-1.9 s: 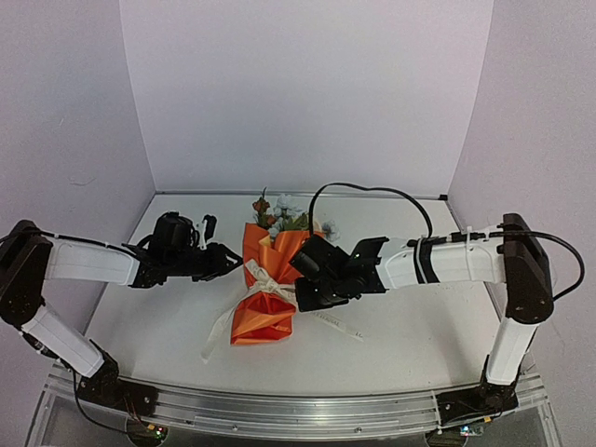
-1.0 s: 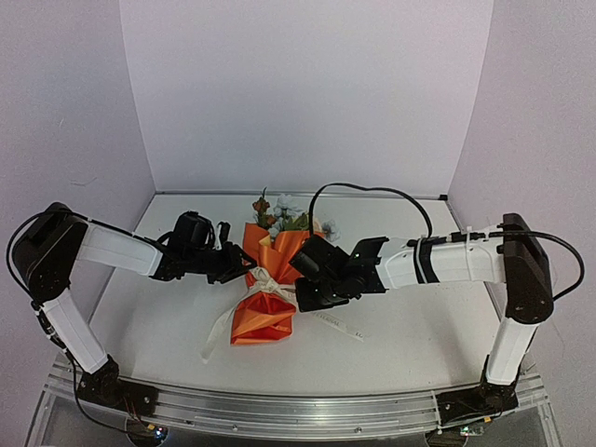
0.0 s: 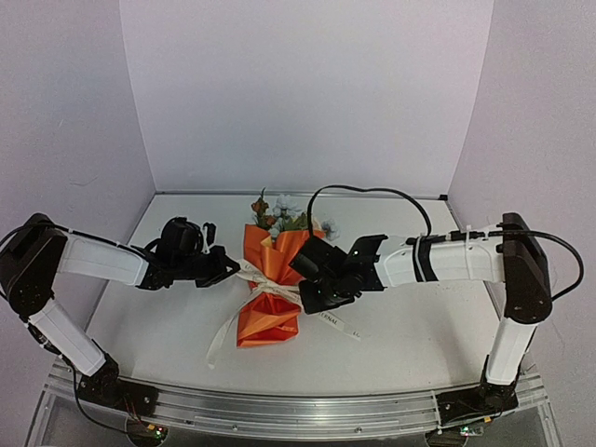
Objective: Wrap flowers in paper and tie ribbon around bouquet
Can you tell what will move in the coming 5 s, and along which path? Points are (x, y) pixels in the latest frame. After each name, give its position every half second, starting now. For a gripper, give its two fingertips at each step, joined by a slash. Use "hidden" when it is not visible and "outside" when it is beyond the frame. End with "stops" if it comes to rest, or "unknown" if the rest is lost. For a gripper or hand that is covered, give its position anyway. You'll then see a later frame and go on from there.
left gripper: (240, 266)/(239, 269) (239, 271)/(238, 274) (239, 272)/(238, 275) (239, 272)/(238, 275) (239, 271)/(238, 274) (237, 271)/(236, 274) (236, 272)/(235, 275) (235, 272)/(234, 274) (233, 270)/(232, 273) (229, 272)/(228, 274) (225, 273)/(224, 276)
right gripper: (302, 304)/(304, 310) (291, 299)/(294, 313) (290, 292)/(292, 304) (292, 289)/(292, 298) (297, 291)/(295, 299) (303, 296)/(302, 305) (301, 297)/(301, 308) (296, 297)/(297, 308) (300, 299)/(301, 306) stops

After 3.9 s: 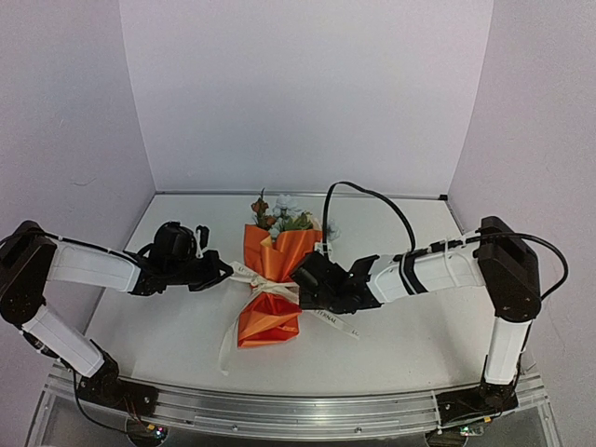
left gripper: (234, 270)/(233, 273) (230, 271)/(229, 274) (226, 273)/(225, 275) (222, 274)/(221, 277) (219, 276)/(218, 278) (215, 277)/(214, 280) stops
right gripper: (300, 299)/(301, 306) (301, 300)/(303, 307) (302, 301)/(305, 307) (304, 303)/(307, 309) (305, 316)/(309, 323) (306, 329)/(311, 337) (307, 334)/(312, 342) (310, 314)/(314, 320) (307, 310)/(309, 316) (304, 309)/(304, 314) (303, 302)/(303, 306)

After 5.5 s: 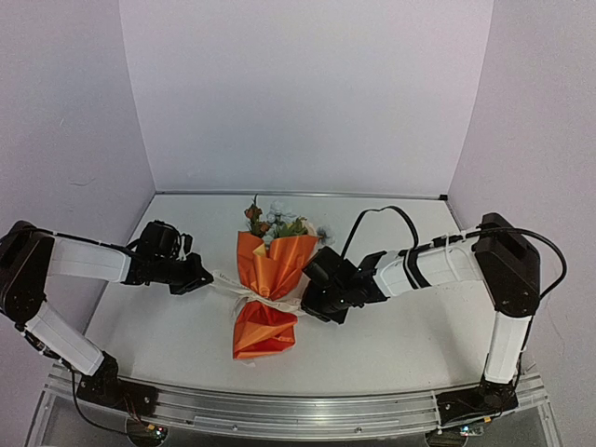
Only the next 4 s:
orange-wrapped flower bouquet: (271, 278) (270, 274) (269, 270) (271, 262) (272, 262) (271, 269) (271, 277) stops
cream printed ribbon: (266, 304) (268, 299) (269, 294) (272, 286) (276, 286) (277, 295) (278, 303) stops
left gripper: (214, 277)/(213, 280) (211, 274)/(211, 277) (209, 270)/(208, 273) (208, 258)/(207, 261) (209, 254)/(206, 259) (210, 261)/(203, 267) (210, 268)/(201, 276) (208, 234)/(198, 244) (206, 194)/(195, 205)
right gripper: (302, 304)/(302, 308) (309, 302)/(309, 307) (316, 300)/(316, 305) (321, 294)/(321, 299) (325, 291)/(326, 298) (327, 293)/(330, 302) (329, 296)/(334, 306) (341, 264)/(347, 276) (355, 226)/(361, 242)

